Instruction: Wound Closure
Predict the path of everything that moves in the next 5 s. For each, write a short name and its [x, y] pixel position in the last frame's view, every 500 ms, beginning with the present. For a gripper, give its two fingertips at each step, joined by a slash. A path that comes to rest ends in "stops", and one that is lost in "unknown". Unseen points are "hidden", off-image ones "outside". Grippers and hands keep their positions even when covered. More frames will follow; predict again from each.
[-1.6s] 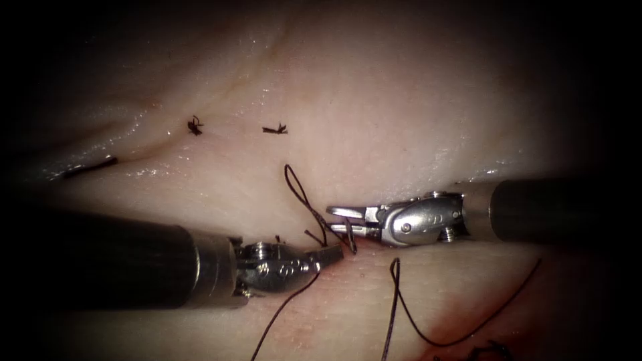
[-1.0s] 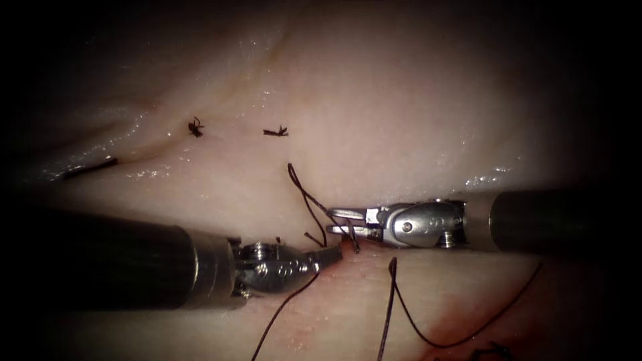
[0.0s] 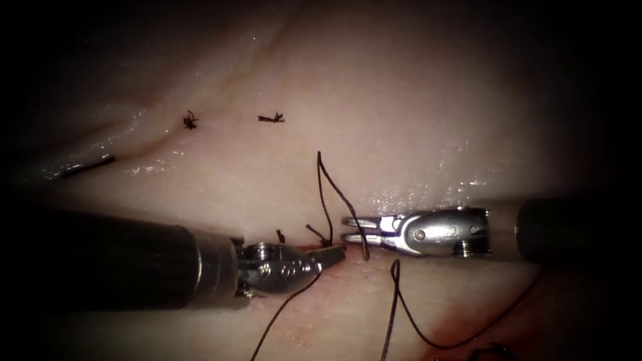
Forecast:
curved suture needle: [363, 245] [363, 212] [363, 180] [361, 154] [357, 137] [330, 139] [329, 113] [326, 113] [324, 115] [326, 125] [332, 145]
black suture thread: [323, 241] [323, 227] [324, 214] [323, 202] [319, 194] [309, 188] [303, 182] [302, 183] [300, 182] [290, 168] [286, 169]
right gripper: [342, 221]/[341, 238] [337, 189]/[337, 207] [332, 158]/[333, 176] [326, 135]/[328, 153] [319, 124]/[322, 141] [304, 130]/[307, 145] [306, 93]/[307, 111] [304, 90]/[305, 109] [302, 90]/[304, 107] [300, 98]/[302, 112] [304, 117]/[305, 130]

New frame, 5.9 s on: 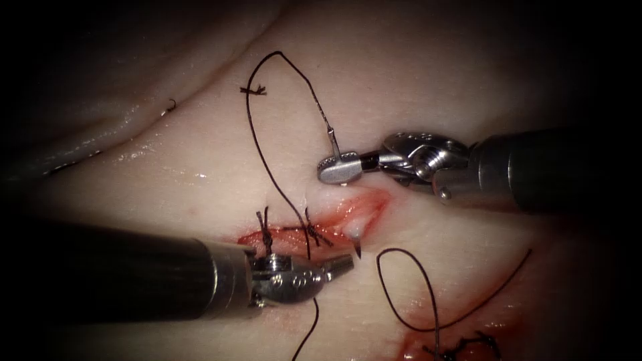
curved suture needle: [345, 194] [343, 172] [342, 170] [340, 178] [346, 213] [350, 206] [350, 197] [349, 197] [349, 194] [365, 237] [386, 256]
black suture thread: [285, 191] [292, 178] [292, 179] [295, 187] [299, 196] [299, 192] [298, 195] [300, 195] [301, 196] [309, 209] [316, 216]
left gripper: [350, 256]/[353, 266] [349, 254]/[352, 264] [349, 254]/[352, 264] [349, 256]/[352, 266] [348, 253]/[351, 265] [347, 243]/[352, 262] [353, 228]/[358, 248] [356, 214]/[366, 254] [363, 218]/[367, 233] [380, 251]/[387, 266] [396, 273]/[402, 288]
right gripper: [318, 165]/[319, 176] [323, 118]/[324, 153] [316, 102]/[316, 136] [312, 126]/[311, 136] [318, 158]/[318, 173] [341, 145]/[344, 177] [380, 141]/[387, 174] [382, 151]/[388, 184] [384, 155]/[389, 189] [396, 165]/[401, 199] [403, 189]/[405, 209]

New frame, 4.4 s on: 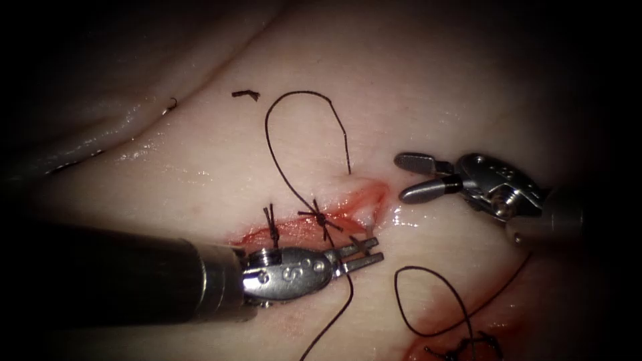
curved suture needle: [359, 228] [387, 275] [379, 182] [361, 118] [368, 142] [375, 166] [382, 191] [381, 191] [376, 191] [390, 176] [398, 189]
black suture thread: [308, 208] [315, 216] [319, 218] [293, 195] [294, 197] [296, 200] [297, 203] [297, 203] [296, 203] [300, 199] [303, 203]
left gripper: [376, 242]/[383, 257] [397, 289]/[403, 303] [390, 210]/[397, 229] [378, 149]/[388, 170] [384, 173]/[392, 192] [390, 197]/[395, 214] [395, 221]/[398, 236] [395, 220]/[398, 236] [390, 220]/[393, 236] [375, 201]/[391, 253] [361, 212]/[367, 233]
right gripper: [394, 159]/[400, 197] [403, 186]/[405, 209] [401, 202]/[402, 209] [401, 201]/[403, 211] [392, 187]/[394, 200] [382, 173]/[384, 189] [372, 159]/[374, 178] [362, 162]/[364, 180] [350, 164]/[351, 175] [366, 141]/[366, 150] [376, 142]/[376, 154]

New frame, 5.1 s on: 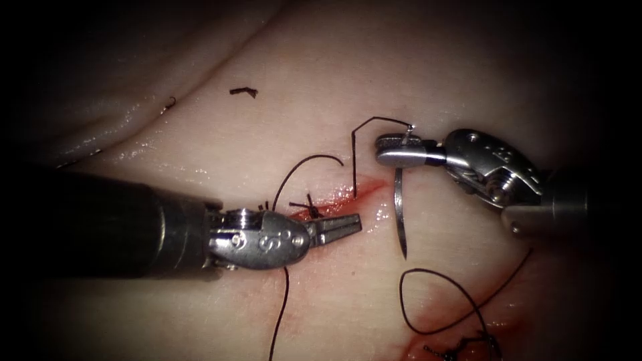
curved suture needle: [399, 193] [402, 207] [397, 212] [391, 212] [378, 205] [363, 199] [354, 194] [355, 193] [357, 192] [358, 192] [352, 191]
black suture thread: [304, 204] [306, 208] [296, 217] stops
left gripper: [358, 216]/[361, 228] [348, 204]/[350, 215] [342, 196]/[343, 205] [339, 193]/[338, 203] [340, 207]/[339, 215] [341, 216]/[338, 228] [343, 216]/[337, 241] [344, 202]/[340, 223] [345, 189]/[343, 205] [346, 175]/[346, 188] [351, 205]/[351, 217]
right gripper: [377, 143]/[377, 156] [380, 152]/[380, 167] [375, 158]/[376, 175] [369, 156]/[370, 174] [356, 150]/[357, 167] [343, 142]/[343, 160] [335, 137]/[336, 155] [336, 145]/[337, 163] [337, 153]/[339, 170] [338, 160]/[340, 178] [332, 156]/[333, 174]

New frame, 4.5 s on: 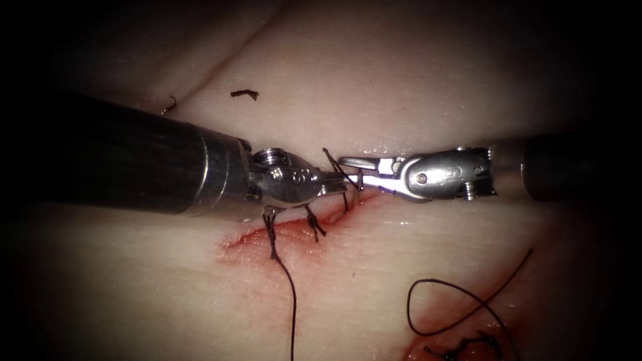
curved suture needle: [358, 192] [352, 191] [347, 191] [343, 191] [345, 191] [348, 194] [349, 199] [352, 204] [355, 207] [358, 211] [362, 219]
black suture thread: [294, 223] [296, 222] [299, 221] [301, 221] [300, 221] [300, 221] [299, 221] [300, 221] [302, 222] [303, 222] [307, 226]
left gripper: [346, 175]/[346, 188] [351, 205]/[351, 217] [355, 235]/[357, 246] [358, 259]/[360, 269] [355, 258]/[357, 268] [352, 259]/[354, 269] [351, 261]/[353, 271] [351, 264]/[353, 274] [352, 268]/[354, 277] [353, 272]/[355, 280] [353, 278]/[355, 286]
right gripper: [338, 160]/[340, 178] [332, 156]/[333, 174] [326, 153]/[326, 170] [321, 150]/[320, 167] [324, 151]/[323, 168] [324, 153]/[324, 169] [323, 153]/[322, 169] [323, 159]/[324, 173] [326, 167]/[326, 180] [328, 176]/[329, 187] [331, 188]/[332, 198]

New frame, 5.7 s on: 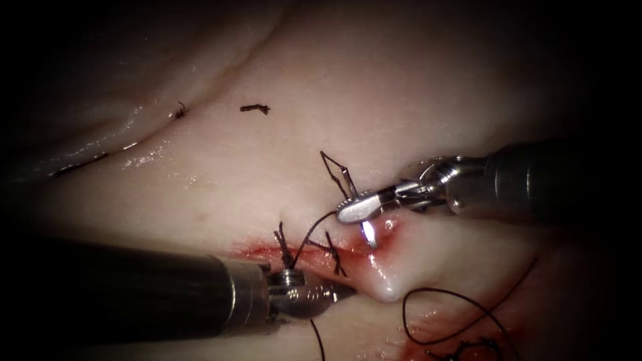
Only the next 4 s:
curved suture needle: [369, 234] [370, 246] [373, 262] [377, 280] [373, 248] [368, 233] [367, 226] [370, 226] [374, 228]
black suture thread: [313, 234] [314, 240] [316, 244] [318, 246] [306, 232] [304, 226] [305, 221] stops
left gripper: [354, 288]/[355, 295] [349, 295]/[350, 301] [345, 294]/[346, 301] [343, 289]/[344, 296] [344, 275]/[346, 285] [344, 273]/[346, 283] [344, 272]/[346, 282] [351, 269]/[353, 279] [382, 258]/[384, 271]
right gripper: [337, 208]/[338, 217] [337, 224]/[338, 232] [339, 241]/[341, 248] [343, 259]/[346, 265] [323, 205]/[334, 229] [320, 183]/[327, 214] [310, 168]/[311, 198] [319, 170]/[317, 187] [341, 172]/[334, 203]

